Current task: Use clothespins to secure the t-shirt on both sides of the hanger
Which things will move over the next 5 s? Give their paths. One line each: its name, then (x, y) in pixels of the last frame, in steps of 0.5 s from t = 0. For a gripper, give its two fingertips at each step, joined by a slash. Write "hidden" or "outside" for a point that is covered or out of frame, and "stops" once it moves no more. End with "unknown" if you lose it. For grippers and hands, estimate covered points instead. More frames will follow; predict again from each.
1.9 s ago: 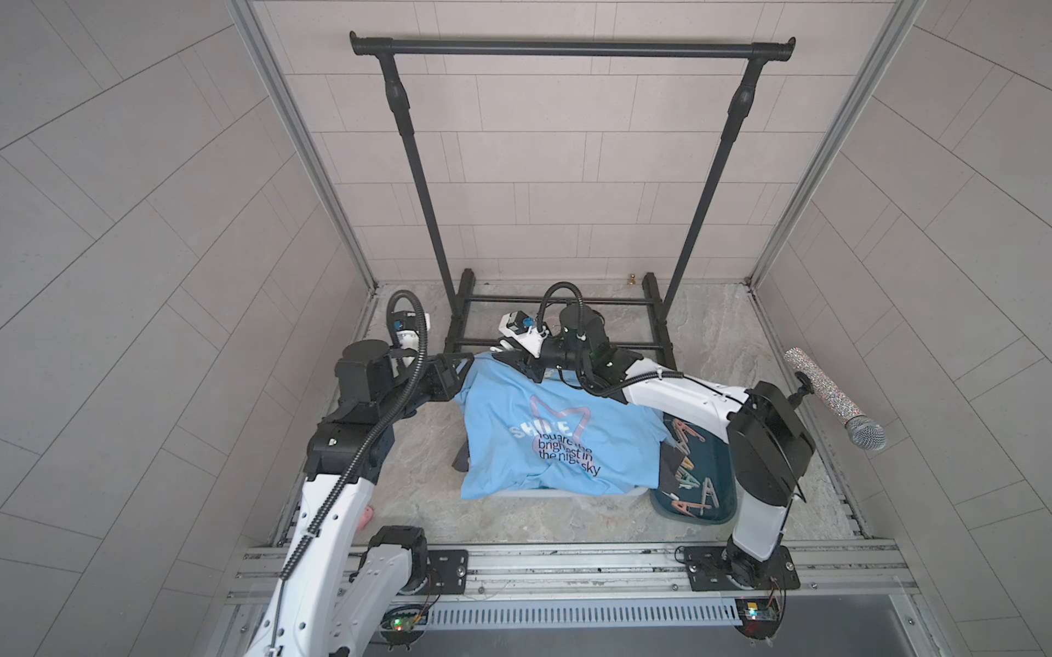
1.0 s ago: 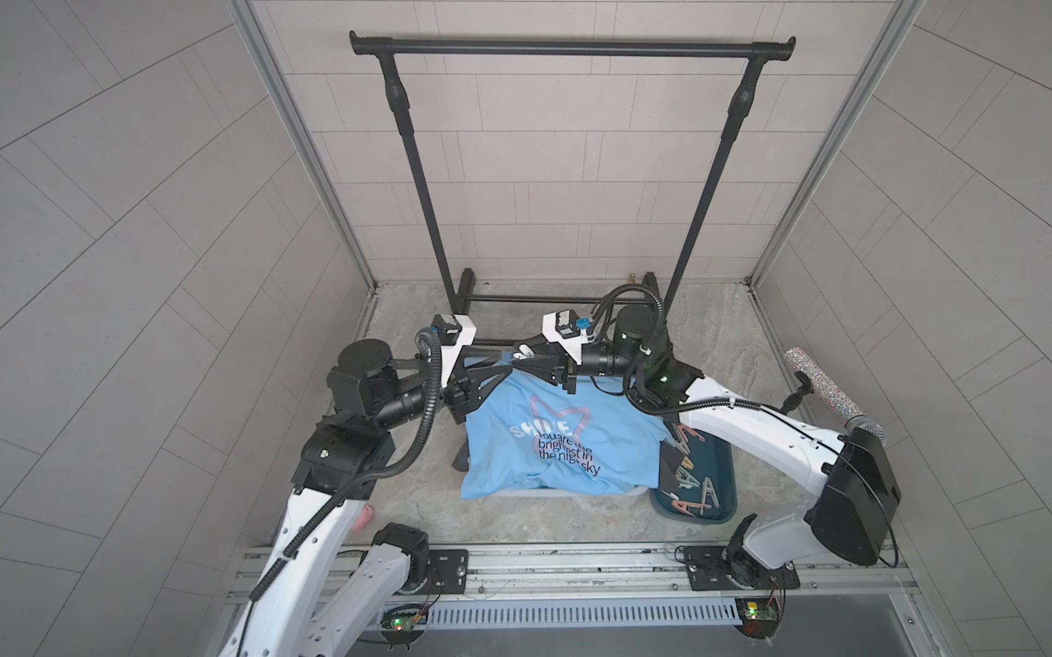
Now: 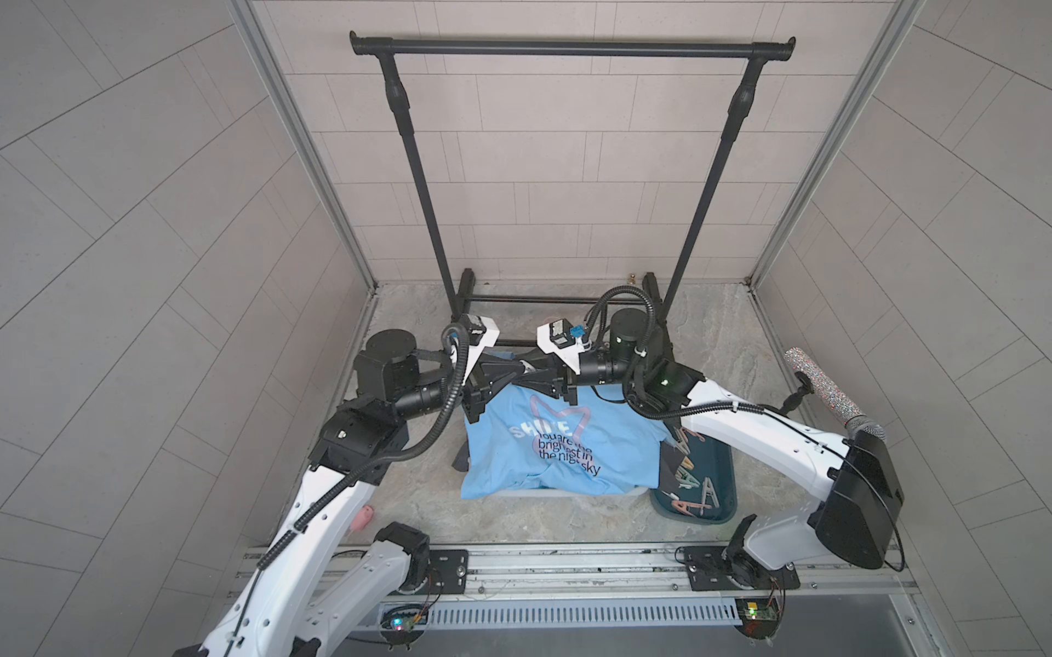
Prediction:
white clothespin: (528, 366) (534, 397) (537, 409) hidden hidden hidden (536, 345) (531, 341) (523, 335) (509, 339) (499, 347)
left gripper: (523, 365)/(524, 370) (529, 394)/(530, 400) (534, 408)/(535, 415) (540, 416)/(540, 424) (542, 417)/(542, 425) (531, 404)/(535, 424) (514, 377)/(520, 390) (497, 374)/(504, 383) (482, 388)/(489, 396) (474, 395)/(480, 400) (475, 394)/(478, 397)
right gripper: (518, 358)/(511, 381) (550, 389)/(544, 398) (568, 417)/(563, 424) (540, 417)/(535, 433) (532, 413)/(528, 424) (532, 401)/(529, 408) (535, 362)/(530, 369) (531, 341)/(527, 348) (523, 335)/(520, 342) (508, 339)/(503, 345) (498, 347)/(493, 354)

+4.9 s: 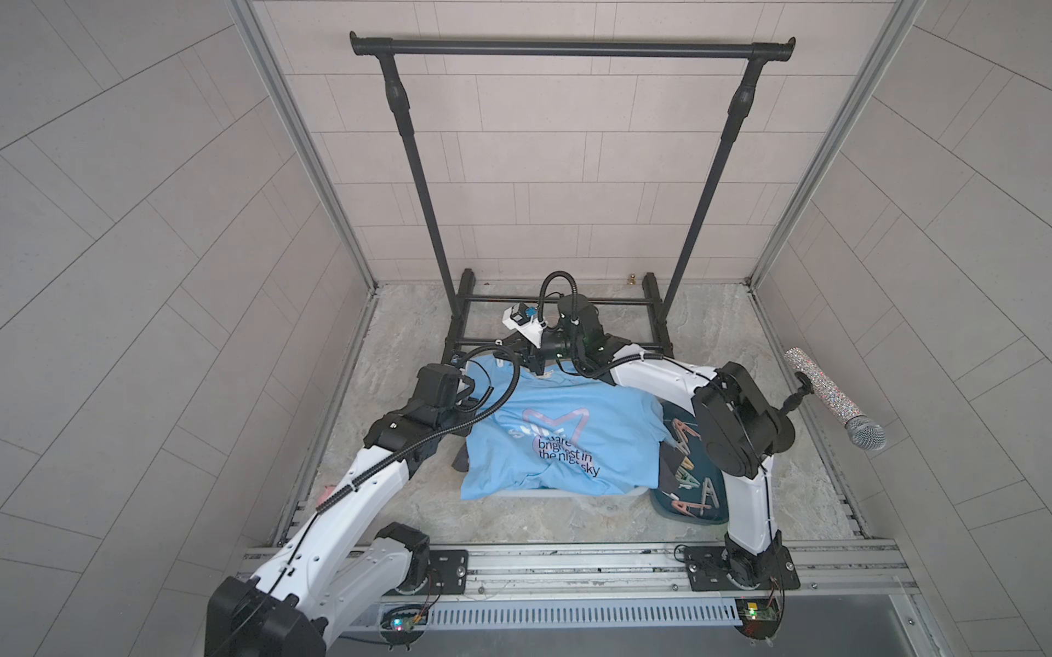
light blue t-shirt: (559, 430) (559, 430) (559, 430) (559, 430) (559, 430) (559, 430) (560, 429) (563, 422) (567, 418) (567, 416) (560, 409)
pink hanger: (549, 351) (549, 351) (549, 351) (549, 351) (549, 351) (549, 351) (551, 347) (567, 328) (587, 311) (588, 305) (579, 297)
white clothespin: (500, 345) (497, 353) (499, 358) (500, 360) (500, 360) (500, 360) (503, 360) (520, 358) (536, 360) (535, 367) (526, 362)
salmon-pink clothespin: hidden hidden hidden (597, 360) (597, 360) hidden hidden hidden (672, 301) (671, 304) hidden
left gripper: (475, 394)/(478, 397) (475, 394)/(478, 397) (475, 394)/(478, 397) (475, 394)/(478, 397) (476, 394)/(480, 397) (473, 394)/(476, 397) (472, 387)/(476, 390) (477, 373)/(480, 377) (492, 377)/(495, 382) (508, 377)/(510, 382) (500, 372)/(502, 377)
right gripper: (498, 345)/(493, 351) (497, 353)/(492, 361) (510, 344)/(506, 358) (536, 323)/(539, 337) (538, 321)/(541, 335) (531, 330)/(535, 341) (532, 333)/(537, 340) (557, 298)/(563, 299) (578, 267)/(587, 264) (578, 263)/(590, 257) (584, 255)/(603, 243)

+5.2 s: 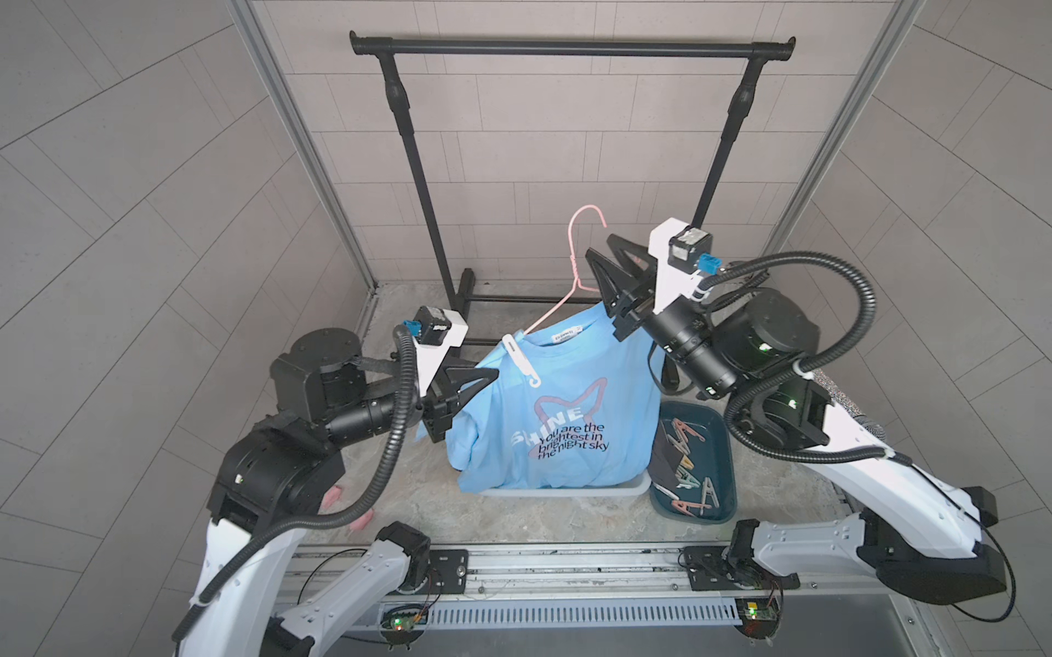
light blue t-shirt: (557, 406) (561, 342) (533, 250) (528, 277) (506, 286) (475, 266) (462, 253) (461, 262) (457, 264) (450, 261) (447, 260)
pink hanger: (575, 292) (547, 213) (477, 74) (499, 94) (477, 106) (434, 98) (427, 95) (426, 114) stops
white clothespin: (521, 360) (482, 311) (406, 227) (462, 196) (464, 172) (429, 153) (425, 149) (426, 166) (417, 178) (407, 176) (406, 176)
salmon-pink clothespin: hidden (632, 185) (575, 10) (564, 65) (517, 97) (466, 89) (461, 84) (458, 106) stops
left gripper: (496, 370)/(498, 374) (460, 327)/(462, 334) (390, 253)/(395, 261) (439, 219)/(443, 225) (441, 194)/(444, 199) (411, 178)/(415, 183) (407, 174)/(410, 179) (410, 184)/(416, 188) (406, 192)/(421, 192) (450, 272)/(464, 273) (491, 335)/(504, 339)
right gripper: (587, 251)/(610, 237) (728, 246)/(757, 227) (782, 283)/(815, 271) (724, 311)/(750, 303) (687, 332)/(708, 323) (669, 342)/(689, 334) (655, 347)/(675, 340) (650, 353)/(667, 347) (654, 367)/(668, 363) (614, 398)/(628, 393) (591, 441)/(603, 432)

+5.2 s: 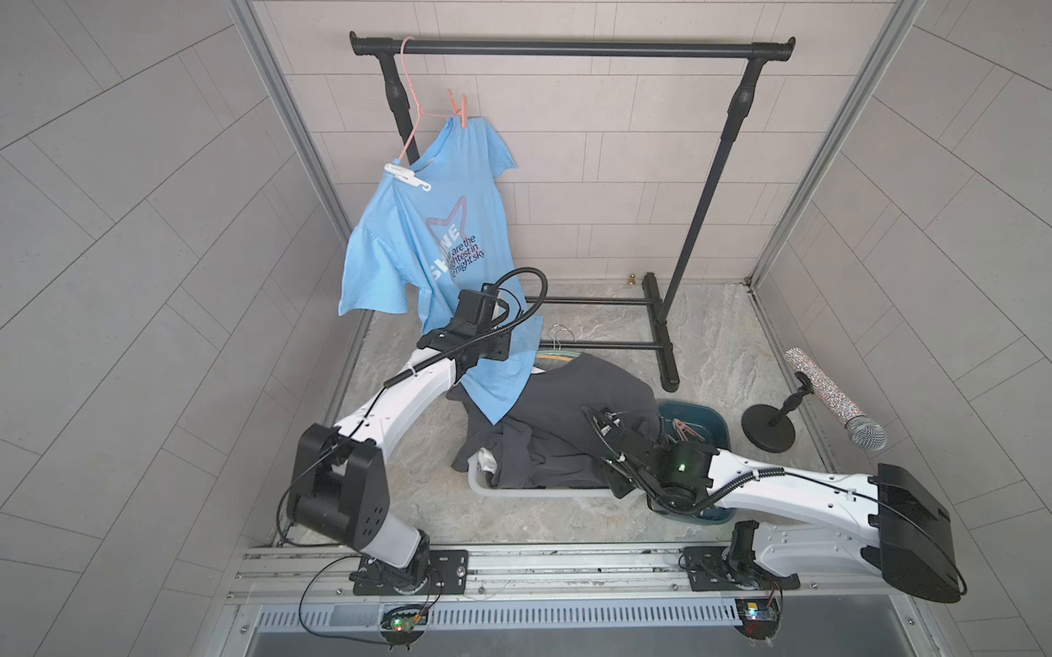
light blue t-shirt: (447, 260) (438, 254) (430, 248) stops
white laundry basket: (559, 434) (568, 437) (577, 440) stops
left gripper: (496, 347)/(510, 350) (479, 332)/(493, 335) (466, 322)/(480, 324) (498, 380)/(511, 376) (498, 384)/(511, 379) (498, 384)/(511, 379) (498, 384)/(511, 379) (498, 384)/(511, 379) (498, 384)/(511, 379) (498, 384)/(511, 379) (520, 385)/(533, 386)
right gripper: (595, 458)/(607, 448) (609, 451)/(622, 442) (627, 439)/(641, 431) (677, 415)/(691, 412) (681, 434)/(694, 434) (681, 438)/(693, 438) (681, 441)/(692, 441) (681, 436)/(692, 436) (682, 438)/(691, 438) (682, 437)/(689, 437) (686, 412)/(692, 412)

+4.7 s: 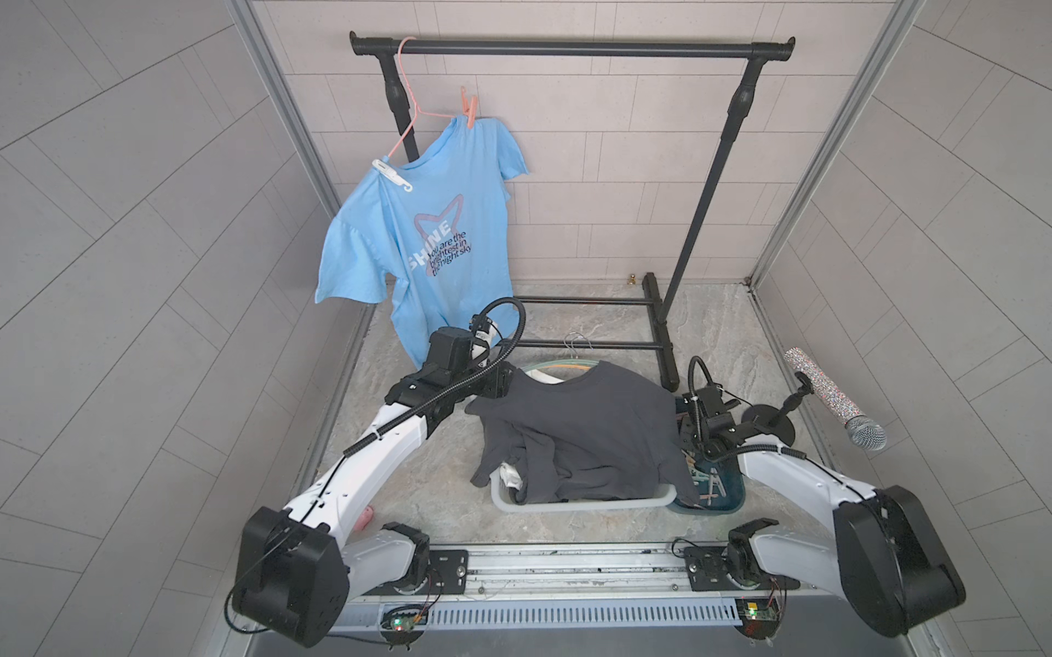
grey clothespin: hidden hidden hidden (615, 362) (594, 364) (590, 365) (589, 366) (591, 364) (595, 367) (598, 371) (602, 376)
left gripper: (498, 384)/(511, 379) (531, 385)/(544, 389) (561, 389)/(574, 397) (576, 391)/(590, 399) (577, 383)/(593, 391) (580, 380)/(591, 385) (582, 378)/(589, 382) (579, 375)/(586, 378) (581, 377)/(587, 381) (584, 381)/(589, 385) (587, 384)/(592, 389)
right gripper: (682, 437)/(689, 437) (687, 400)/(694, 399) (663, 368)/(670, 366) (615, 354)/(621, 351) (594, 357)/(601, 353) (590, 358)/(597, 353) (589, 365)/(599, 357) (596, 370)/(608, 361) (596, 377)/(609, 363) (593, 384)/(609, 365) (590, 391)/(608, 366)

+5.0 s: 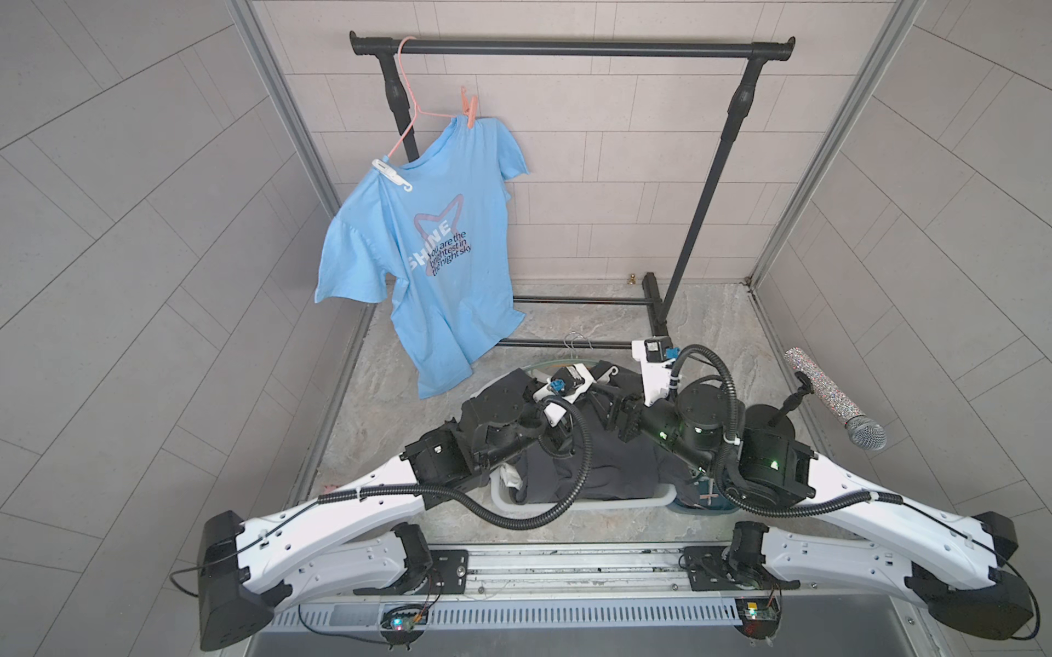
grey clothespin: (602, 376) (603, 375) (601, 376) (600, 378) (621, 345) (613, 347) (613, 361) stops
left gripper: (587, 384)/(592, 389) (586, 383)/(592, 390) (583, 381)/(592, 393) (580, 378)/(592, 396) (536, 360)/(547, 366) (534, 374)/(546, 381) (534, 374)/(546, 381) (534, 374)/(546, 381) (534, 374)/(546, 381) (556, 350)/(569, 353) (562, 358)/(574, 365)
right gripper: (590, 391)/(608, 366) (594, 379)/(606, 368) (595, 372)/(605, 365) (597, 366)/(603, 361) (615, 345)/(620, 338) (607, 345)/(612, 338) (608, 357)/(614, 351) (609, 361)/(616, 356) stops

